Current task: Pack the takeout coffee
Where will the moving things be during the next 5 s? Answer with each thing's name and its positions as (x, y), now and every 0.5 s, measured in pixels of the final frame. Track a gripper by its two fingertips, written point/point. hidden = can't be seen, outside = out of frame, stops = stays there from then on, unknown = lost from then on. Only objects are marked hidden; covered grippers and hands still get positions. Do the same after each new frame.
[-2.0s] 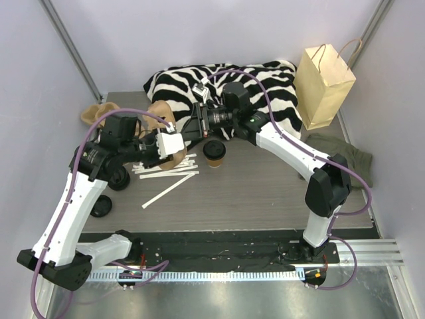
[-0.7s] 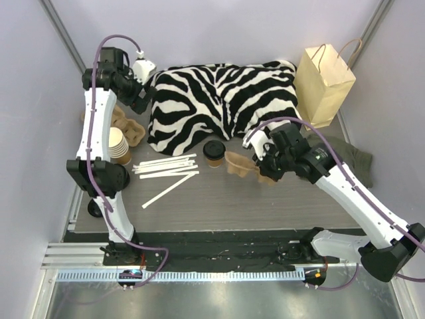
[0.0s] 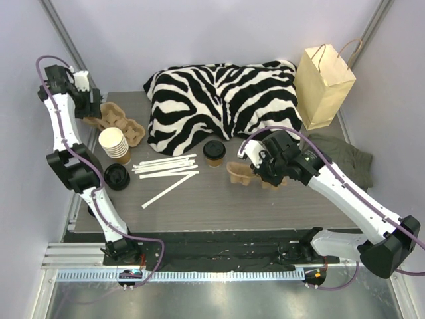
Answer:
brown pulp cup carrier: (256, 175) (255, 175) (252, 173) (251, 169) (248, 163) (247, 162) (247, 163) (246, 164) (242, 179) (220, 193) (212, 197)
brown pulp cup carrier: (122, 125) (122, 125) (121, 121) (111, 96) (100, 83) (103, 106) (104, 111) (103, 116) stops
robot's left gripper: (84, 117)/(102, 116) (90, 113)/(105, 115) (101, 117)/(106, 117) (103, 107)/(103, 107) (70, 82)/(71, 81) (77, 104)/(78, 104) (77, 105)/(78, 105) (69, 103)/(85, 105) (67, 89)/(91, 92) (100, 99)/(125, 105) (120, 132)/(141, 134)
robot's right gripper: (264, 179)/(264, 178) (262, 178)/(262, 178) (259, 175)/(260, 175) (259, 173)/(259, 173) (256, 166)/(256, 166) (256, 166)/(256, 166) (255, 166)/(256, 166) (255, 167)/(255, 167) (252, 179)/(253, 178) (229, 192)/(229, 192) (213, 203)/(214, 182)

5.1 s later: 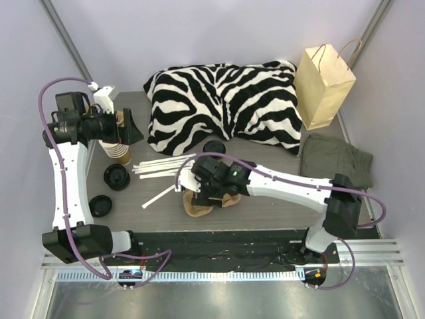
tan paper bag with handles: (322, 86) (322, 86) (322, 86) (322, 86) (319, 83) (319, 83) (320, 84) (334, 51) (313, 97) (292, 144) (281, 162)
robot's left gripper: (122, 133)/(143, 136) (167, 167)/(180, 177) (177, 168)/(190, 179) (175, 170)/(189, 181) (175, 171)/(188, 183) (175, 173)/(188, 184) (174, 172)/(187, 183) (175, 170)/(189, 181) (175, 162)/(190, 173) stops
robot's right gripper: (211, 199)/(212, 177) (262, 143)/(277, 128) (338, 81)/(362, 76) (319, 85)/(338, 80) (314, 81)/(333, 74) (312, 72)/(329, 66) (319, 75)/(320, 74) (332, 53)/(332, 53) (323, 93)/(324, 92) (307, 142)/(307, 142) (277, 164)/(293, 155)

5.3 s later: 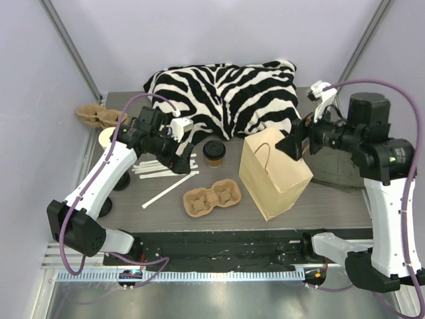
robot's left gripper: (175, 160)/(190, 171) (179, 162)/(193, 174) (181, 171)/(194, 181) (175, 171)/(187, 176) (166, 187)/(182, 182) (174, 210)/(188, 204) (185, 195)/(187, 194) (177, 193)/(188, 192) (185, 204)/(194, 200) (192, 190)/(192, 190) (181, 193)/(183, 193)
robot's right gripper: (277, 144)/(294, 131) (277, 118)/(292, 96) (262, 142)/(264, 119) (261, 132)/(261, 129) (273, 129)/(273, 129) (276, 131)/(276, 130) (275, 131)/(275, 130) (275, 133)/(275, 133) (274, 135)/(274, 134) stops

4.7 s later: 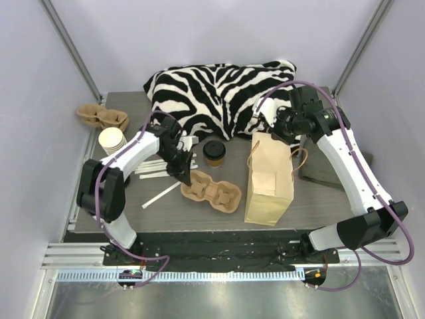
brown pulp cup carrier: (211, 191) (199, 207) (200, 206) (200, 206) (200, 205) (201, 199) (198, 196) (195, 198) (191, 201) stops
robot's left gripper: (189, 184)/(190, 185) (181, 192)/(182, 193) (171, 185)/(181, 186) (175, 186)/(183, 185) (178, 189)/(183, 188) (179, 185)/(179, 185) (175, 185)/(175, 185) (173, 186)/(173, 186) stops
robot's right gripper: (273, 137)/(273, 137) (273, 137)/(273, 137) (273, 137)/(273, 137) (273, 138)/(273, 138) (273, 139)/(273, 139) (271, 142)/(273, 138) (272, 140)/(285, 120) (252, 129)/(256, 122) (199, 192)/(199, 192) (206, 210)/(206, 209) (201, 214)/(201, 214)

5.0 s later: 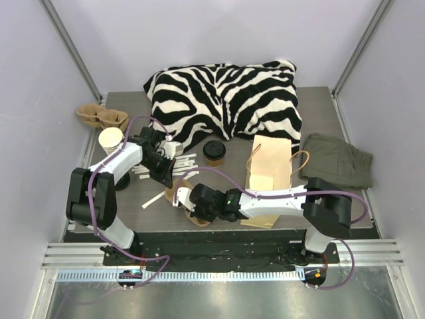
brown pulp cup carrier: (189, 203) (188, 203) (189, 201) (190, 198) (186, 175) (181, 151) (181, 137) (189, 127) (204, 121) (232, 121) (254, 132)
tan paper bag with handles: (267, 181) (267, 181) (266, 181) (266, 181) (266, 181) (266, 181) (266, 181) (266, 181) (265, 181) (263, 178) (258, 176)
robot's left gripper: (172, 187)/(172, 187) (172, 186)/(172, 186) (172, 186)/(172, 186) (170, 182)/(171, 182) (165, 149)/(165, 149) (158, 131)/(159, 131) (159, 129)/(159, 129) (175, 117)/(175, 117) (175, 110)/(175, 110) (203, 107)/(203, 107) (229, 121)/(229, 121)
robot's right gripper: (200, 212)/(201, 212) (200, 217)/(200, 217) (192, 210)/(193, 206) (181, 149)/(190, 132) (272, 105)/(292, 83) (272, 130)/(279, 114) (274, 124)/(283, 105) (271, 141)/(278, 123) (269, 144)/(269, 144) (268, 138)/(268, 138) (266, 137)/(266, 137)

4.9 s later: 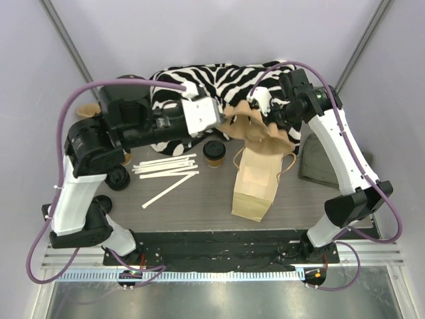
brown pulp cup carrier: (256, 130) (244, 144) (251, 154) (245, 155) (242, 165) hidden hidden (229, 197) stops
tan paper bag with handles: (258, 176) (254, 175) (252, 175) (250, 173) (243, 172) (238, 177) (237, 189) (233, 197) (227, 194) stops
robot's left gripper: (226, 118)/(227, 118) (221, 131)/(221, 131) (232, 149)/(232, 149) (234, 148)/(234, 148) (233, 159)/(233, 159) (234, 181)/(234, 181) (236, 180)/(236, 180) (232, 185)/(232, 185) (229, 182)/(229, 183) stops
robot's right gripper: (266, 137)/(266, 137) (264, 139)/(264, 138) (258, 139)/(258, 139) (259, 137)/(259, 137) (255, 137)/(255, 137) (249, 144)/(249, 144) (245, 153)/(245, 153) (240, 159)/(241, 158) (238, 163)/(238, 163) stops

